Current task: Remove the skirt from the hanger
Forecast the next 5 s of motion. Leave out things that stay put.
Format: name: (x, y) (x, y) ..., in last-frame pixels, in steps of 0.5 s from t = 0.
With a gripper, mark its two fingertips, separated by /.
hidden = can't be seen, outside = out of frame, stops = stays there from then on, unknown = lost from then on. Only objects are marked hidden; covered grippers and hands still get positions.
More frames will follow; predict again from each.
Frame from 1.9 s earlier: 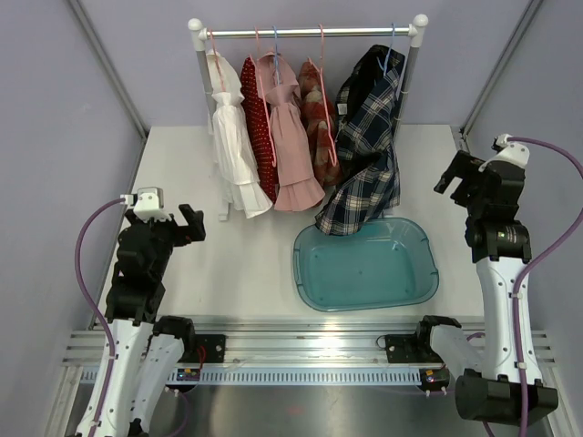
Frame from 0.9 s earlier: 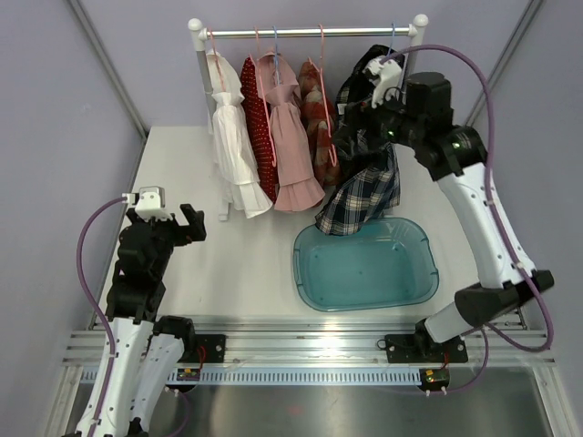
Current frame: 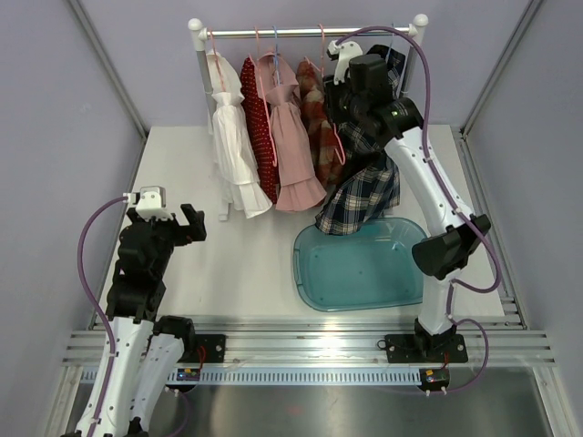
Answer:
red plaid skirt: (319, 127) (322, 135) (328, 128) (349, 168) (362, 252) (345, 268) (356, 249) (358, 249) (324, 235) (294, 223) (283, 217)
pink hanger: (325, 98) (324, 95) (340, 82) (354, 128) (376, 206) (358, 201) (360, 196) (364, 194) (366, 184) (365, 180) (364, 170)
robot's left gripper: (167, 214)/(201, 211) (167, 214)/(201, 211) (168, 214)/(203, 212) (184, 207)/(217, 211) (230, 200)/(249, 219) (278, 229)/(294, 250) (304, 227)/(327, 242) (325, 232)/(326, 232) (277, 228)/(278, 228) (233, 233)/(233, 234) (210, 237)/(211, 238)
robot's right gripper: (323, 109)/(332, 107) (328, 105)/(328, 105) (344, 94)/(344, 94) (371, 138)/(371, 138) (396, 211)/(396, 211) (375, 204)/(375, 204) (375, 203)/(375, 203) (377, 200)/(377, 200) (394, 183)/(394, 183) (395, 178)/(395, 178) (397, 166)/(397, 166)

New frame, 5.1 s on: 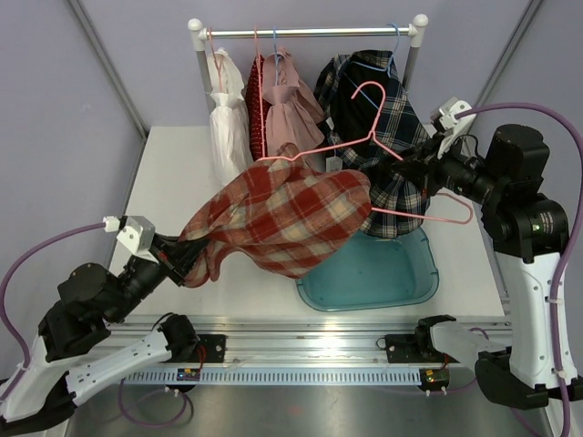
red plaid skirt: (281, 215) (285, 212) (310, 227) (219, 281) (252, 247) (251, 252) stops
pink hanger: (364, 167) (341, 152) (316, 142) (350, 141) (363, 159) (387, 145) (382, 114) (365, 77) (357, 91) (353, 93) (343, 91)
robot's left gripper: (206, 235)/(207, 236) (255, 239)/(256, 239) (286, 240)/(286, 241) (219, 224)/(220, 224) (242, 216)/(243, 216) (226, 230)/(232, 233) (204, 224)/(237, 243) (209, 234)/(240, 252) (208, 235)/(238, 253) (208, 235)/(239, 253) (201, 234)/(233, 249)
robot's right gripper: (397, 162)/(397, 162) (355, 157)/(355, 157) (338, 142)/(338, 142) (381, 138)/(381, 138) (381, 161)/(381, 161) (420, 146)/(420, 146) (402, 118)/(402, 118) (376, 76)/(376, 76) (371, 94)/(371, 93) (368, 105)/(394, 84) (331, 225)/(335, 186)

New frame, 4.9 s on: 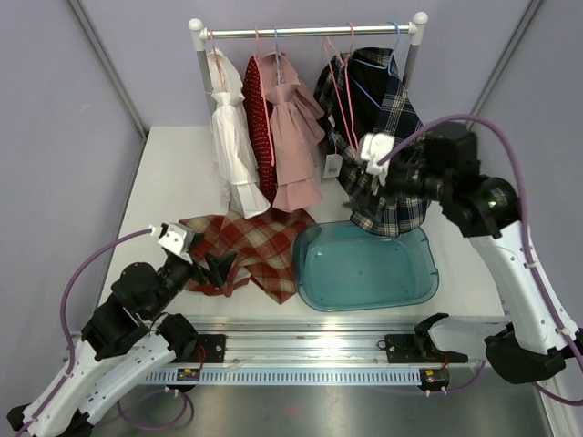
red plaid skirt: (251, 252) (251, 252) (250, 252) (247, 251) (258, 254) (323, 251) (354, 232) (357, 227) (359, 284) (362, 277) (362, 275)
robot's left gripper: (204, 234)/(235, 251) (171, 235)/(206, 238) (158, 238)/(193, 236) stops
robot's right gripper: (341, 203)/(351, 163) (274, 270)/(274, 236) (256, 254)/(263, 223) (259, 247)/(259, 247) (251, 216)/(251, 216) (334, 182)/(334, 182) (375, 151)/(375, 151) (368, 193)/(368, 193) (371, 257)/(371, 257) (377, 238)/(377, 238) (375, 235)/(393, 210)

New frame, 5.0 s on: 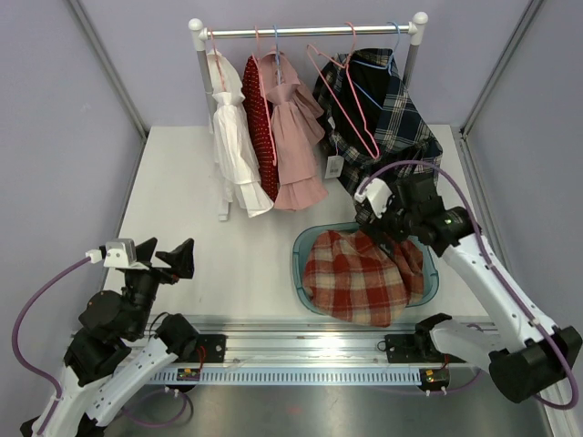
red polka-dot skirt: (260, 129) (260, 129) (260, 129) (260, 129) (263, 124) (263, 126) (270, 127) (283, 154) (289, 181) (295, 193) (294, 187)
pink hanger: (263, 98) (263, 98) (263, 98) (264, 97) (265, 94) (262, 94) (267, 78) (279, 106) (289, 133) (294, 148) (296, 146)
robot's left gripper: (156, 238)/(190, 238) (156, 238)/(191, 239) (161, 236)/(196, 238) (167, 235)/(202, 238) (167, 235)/(203, 238) (167, 235)/(203, 238) (168, 235)/(203, 238) (187, 233)/(221, 242) (256, 226)/(283, 242) (307, 225)/(342, 240) (321, 222)/(326, 223)
robot's right gripper: (375, 240)/(391, 215) (348, 216)/(360, 190) (276, 142)/(294, 130) (262, 127)/(277, 121) (274, 120)/(279, 119) (274, 116)/(274, 116) (280, 101)/(280, 101) (298, 127)/(298, 127) (307, 154)/(307, 154) (308, 166)/(308, 166) (312, 165)/(312, 165)

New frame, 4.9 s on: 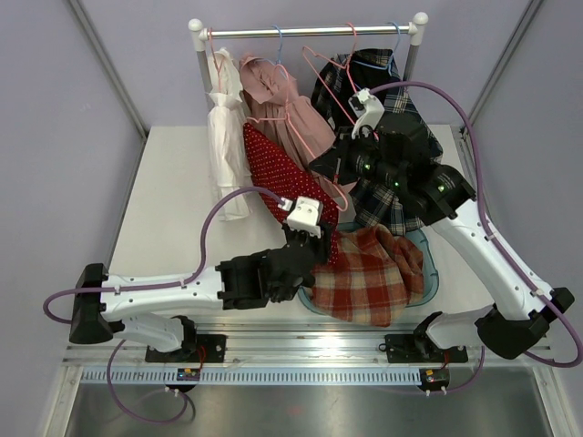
red polka-dot skirt: (294, 187) (291, 192) (269, 198) (242, 202) (207, 240) (196, 281) (227, 277) (230, 277) (234, 277) stops
pink hanger: (296, 146) (299, 151) (311, 150) (324, 149) (325, 163) (318, 173) (310, 148) (296, 118) (282, 89) (268, 79) (258, 95)
robot's left gripper: (318, 222)/(330, 225) (294, 222)/(294, 222) (215, 226)/(215, 226) (182, 224)/(183, 224) (138, 219)/(138, 219) (227, 229)/(227, 229) (251, 243)/(266, 250) (233, 237)/(266, 255) (211, 239)/(243, 253) (212, 245)/(243, 257) (211, 245)/(242, 257)
robot's right gripper: (312, 164)/(312, 164) (317, 166)/(317, 166) (332, 165)/(332, 165) (347, 160)/(347, 160) (359, 168)/(359, 168) (348, 187)/(348, 187) (340, 161)/(340, 161) (324, 138)/(324, 138) (301, 109)/(301, 109) (285, 94)/(285, 94) (274, 123)/(291, 115)

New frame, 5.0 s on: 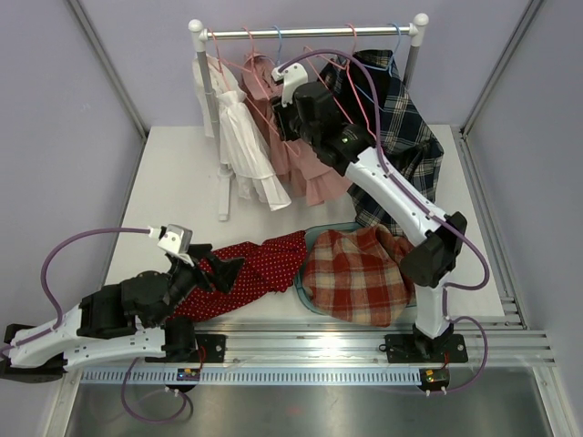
red polka-dot skirt: (237, 277) (235, 277) (232, 278) (230, 279) (234, 269) (285, 229) (349, 216) (374, 240) (365, 251) stops
robot's left gripper: (211, 245)/(242, 257) (203, 242)/(236, 255) (199, 246)/(231, 257) (185, 252)/(214, 261) (183, 253)/(212, 261) (183, 252)/(212, 260) (184, 249)/(212, 256) (188, 245)/(218, 253) (197, 240)/(228, 250) (214, 242)/(246, 255) (217, 243)/(249, 256)
robot's right gripper: (275, 122)/(287, 116) (301, 210)/(301, 168) (281, 281)/(270, 251) (275, 277)/(270, 253) (265, 255)/(265, 255) (279, 173)/(279, 173) (377, 160)/(377, 160) (396, 205)/(396, 205) (361, 263)/(361, 263) (357, 277)/(358, 272) (359, 253)/(366, 220)

